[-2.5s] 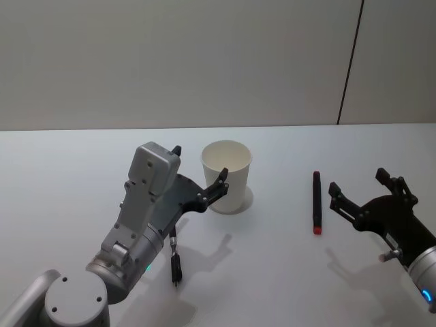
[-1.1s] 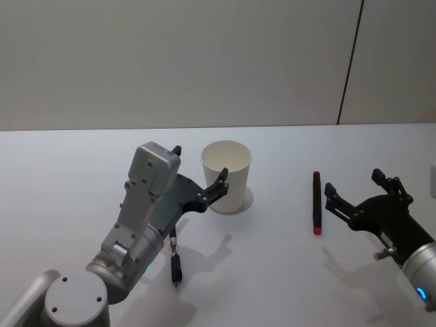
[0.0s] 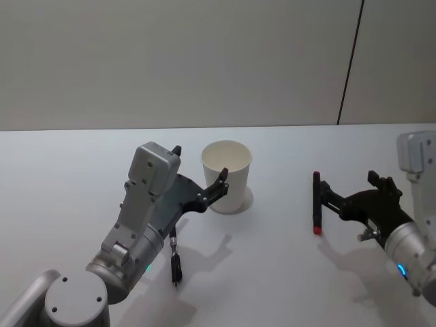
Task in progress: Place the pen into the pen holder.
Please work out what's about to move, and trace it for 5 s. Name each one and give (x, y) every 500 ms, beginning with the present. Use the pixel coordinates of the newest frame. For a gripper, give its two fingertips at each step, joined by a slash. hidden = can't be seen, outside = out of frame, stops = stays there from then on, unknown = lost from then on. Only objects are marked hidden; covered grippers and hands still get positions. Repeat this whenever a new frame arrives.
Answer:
robot's right gripper: (326, 194)/(372, 183) (325, 192)/(370, 183) (323, 194)/(367, 187) (321, 193)/(365, 186) (323, 192)/(367, 186) (325, 191)/(369, 186) (321, 190)/(364, 183) (317, 193)/(359, 187) (312, 198)/(354, 192) (304, 198)/(345, 194) (299, 199)/(339, 196)

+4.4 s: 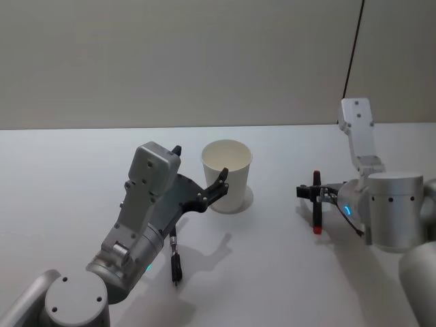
black marker with red ends: (317, 203) (317, 203) (317, 203) (317, 203) (317, 203) (315, 203) (316, 201) (319, 194) (321, 175) (319, 153) (313, 130)
robot's right gripper: (306, 198)/(347, 193) (299, 199)/(340, 196) (296, 198)/(336, 196) (293, 197)/(333, 195) (295, 197)/(329, 196) (305, 199)/(322, 198) (312, 199)/(320, 198) (314, 191)/(322, 191) (317, 173)/(325, 172) (315, 149)/(323, 149) (308, 126)/(315, 125)

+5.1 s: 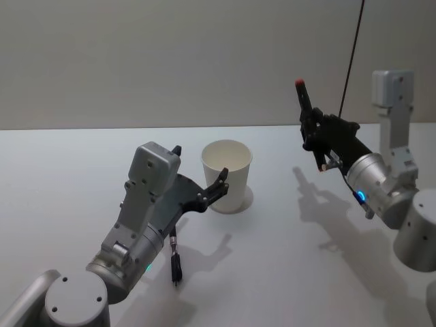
black marker with red ends: (311, 125) (303, 107) (295, 100) (292, 98) (288, 96) (279, 95) (269, 96) (259, 96) (250, 97) (245, 102) (243, 105)
robot's right gripper: (306, 123)/(314, 121) (298, 104)/(305, 101) (290, 99)/(298, 96) (287, 98)/(295, 94) (285, 96)/(292, 92) (275, 95)/(283, 91) (261, 96)/(269, 92) (251, 96)/(259, 92) (245, 98)/(252, 95) (240, 102)/(247, 99) (238, 106)/(245, 102)

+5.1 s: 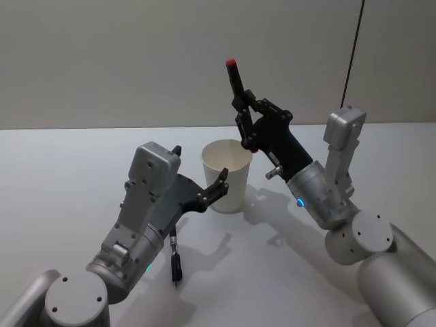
black marker with red ends: (243, 106) (242, 107) (238, 108) (237, 109) (235, 109) (233, 109) (232, 108) (229, 108) (217, 136) (213, 156) (223, 165)
robot's right gripper: (238, 106)/(245, 102) (237, 108)/(244, 104) (234, 109)/(241, 105) (231, 110)/(238, 106) (229, 110)/(236, 106) (229, 109)/(236, 106) (227, 109)/(233, 105) (224, 108)/(231, 104) (218, 109)/(232, 101) (209, 114)/(240, 97) (209, 115)/(245, 95)

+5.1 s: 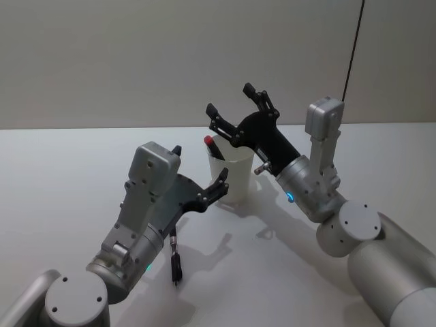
robot's right gripper: (210, 115)/(246, 95) (213, 114)/(249, 93) (223, 114)/(260, 93) (241, 115)/(278, 95) (262, 120)/(300, 100) (283, 128)/(321, 109) (303, 138)/(342, 120) (315, 145)/(355, 127) (319, 145)/(360, 128) stops

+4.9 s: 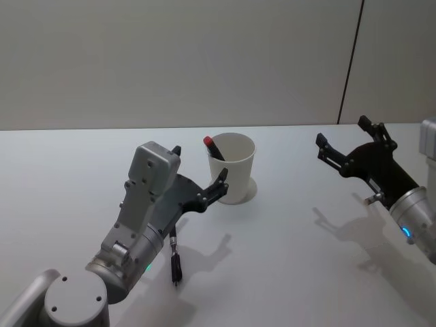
robot's left gripper: (179, 157)/(222, 179) (175, 162)/(218, 183) (172, 164)/(215, 185) (165, 172)/(209, 189) (160, 183)/(203, 195) (158, 199)/(201, 208) (156, 216)/(198, 225) (149, 227)/(192, 235) (146, 235)/(188, 244) (144, 241)/(185, 253) (145, 242)/(186, 257)

